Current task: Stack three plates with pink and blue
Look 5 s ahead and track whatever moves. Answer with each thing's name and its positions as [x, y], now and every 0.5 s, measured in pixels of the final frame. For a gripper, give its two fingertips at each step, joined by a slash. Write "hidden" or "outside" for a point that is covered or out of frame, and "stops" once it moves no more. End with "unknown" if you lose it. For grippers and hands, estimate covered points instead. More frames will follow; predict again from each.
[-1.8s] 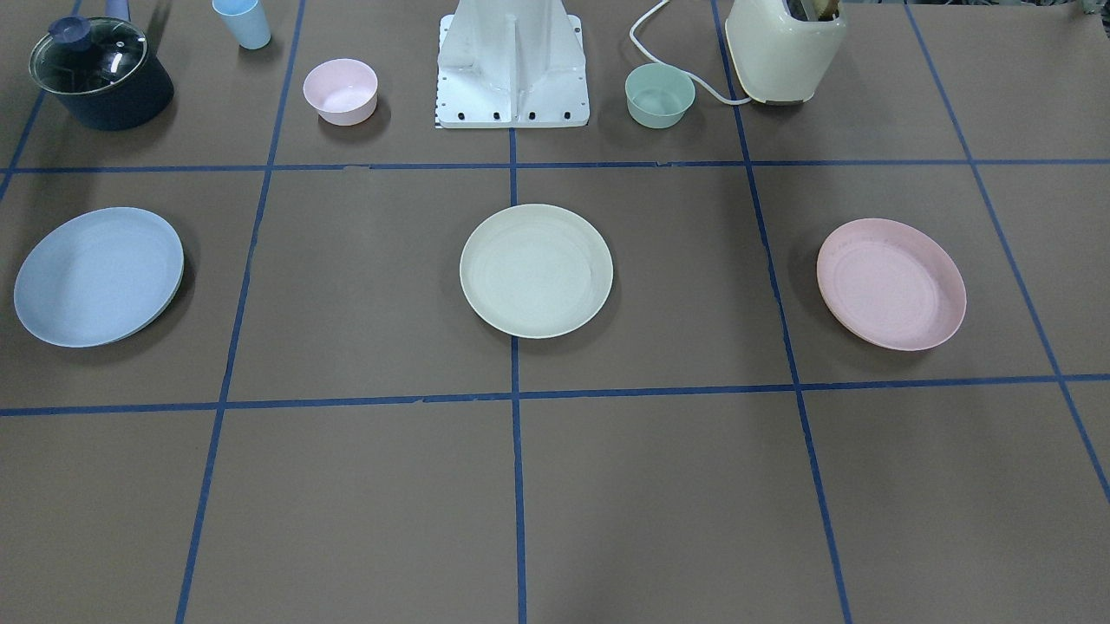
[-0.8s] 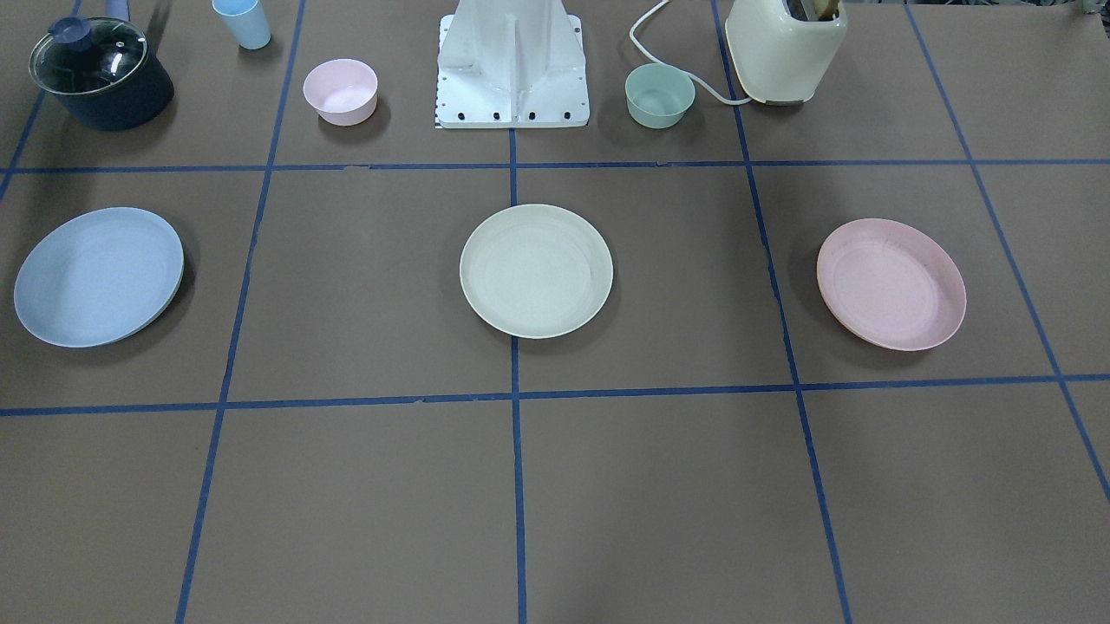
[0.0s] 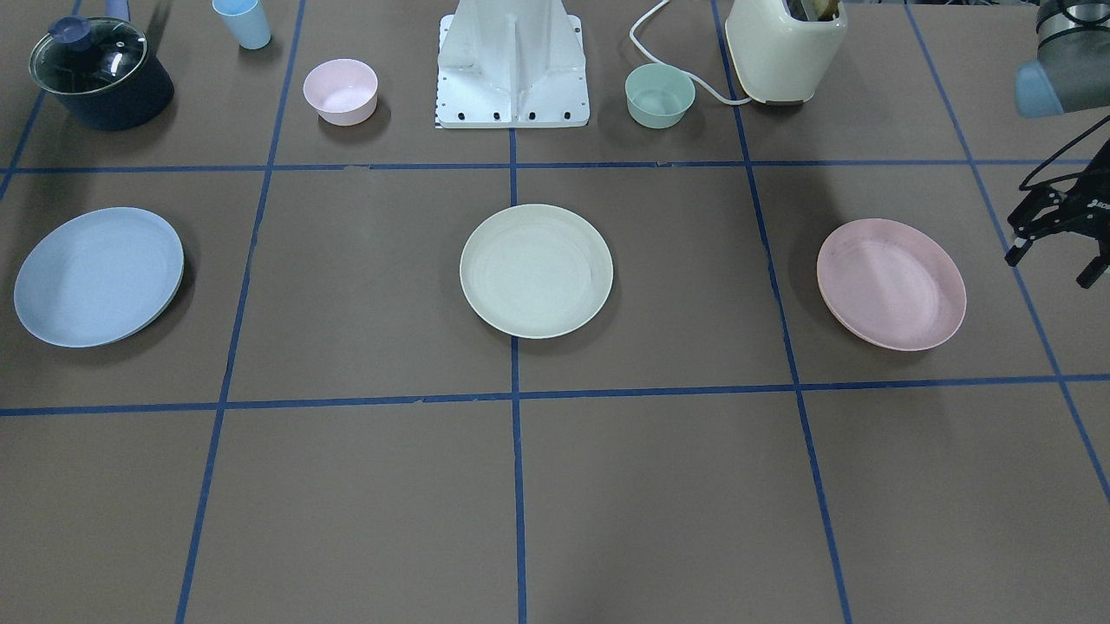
pink plate: [891, 284] [891, 284] [891, 284] [862, 281] [799, 274] [735, 266] [672, 263] [610, 266] [548, 270] [538, 270] [538, 270]
robot's left gripper: [1077, 286]/[1010, 266] [1005, 301]/[952, 292] [983, 302]/[939, 296] [953, 305]/[950, 304] [924, 288]/[922, 288] [869, 280]/[866, 279] [717, 271]/[715, 270] [618, 266]/[615, 266] [617, 268]/[608, 266] [672, 264]/[624, 250] [856, 243]/[789, 214]

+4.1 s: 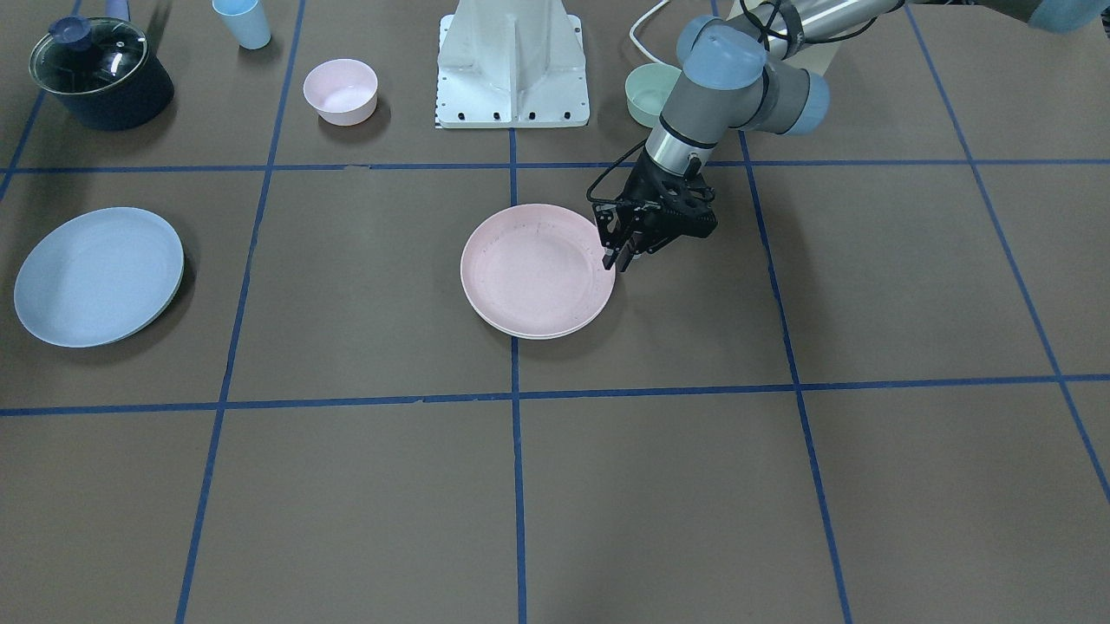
blue plate: [99, 276] [99, 276] [99, 276] [99, 276] [99, 276] [99, 276] [103, 275] [132, 274] [218, 276] [305, 277] [433, 263]
robot's left gripper: [620, 268]/[606, 266] [697, 261]/[644, 242] [887, 242]/[819, 212] [983, 238]/[909, 208] stops
robot's right gripper: outside outside [5, 250]/outside [46, 260]/outside [56, 272]/[1, 278] [61, 276]/[15, 280] [46, 280]/[35, 281] [54, 284]/[50, 284] [96, 272]/[93, 273] [221, 282]/[218, 283] [380, 258]/[377, 259]

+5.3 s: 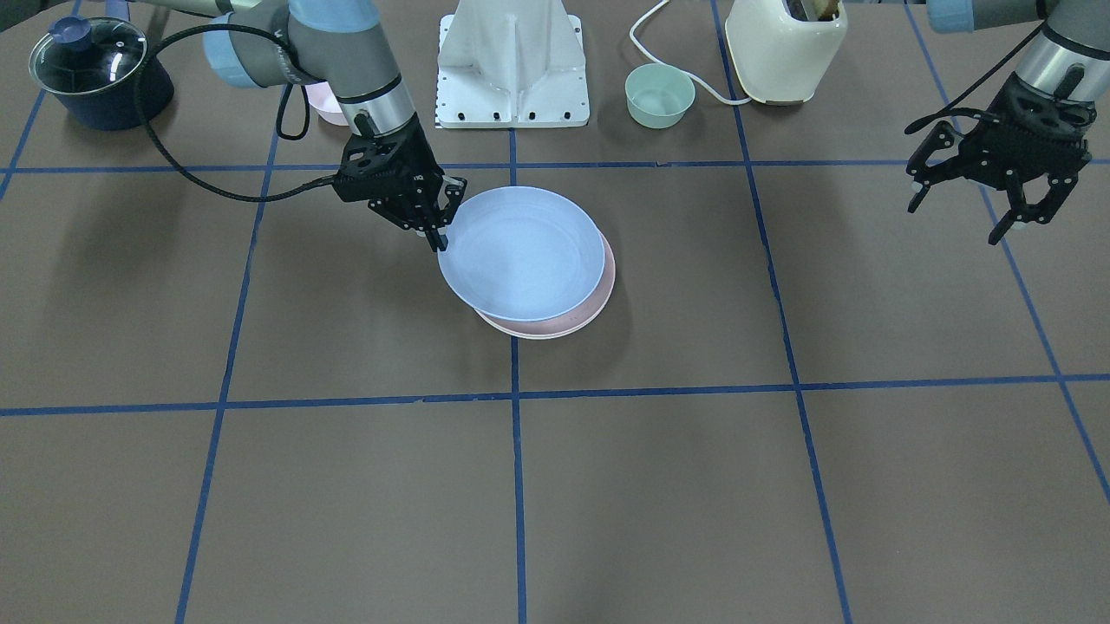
robot's left gripper: [988, 240]/[914, 210] [989, 240]/[915, 211] [989, 242]/[915, 213] [1012, 255]/[938, 230] [1107, 244]/[1030, 221] outside outside outside stops
robot's right gripper: [445, 244]/[442, 244] [468, 253]/[465, 254] [480, 253]/[448, 256] [403, 276]/[334, 282] [146, 307]/[62, 325] outside outside outside stops

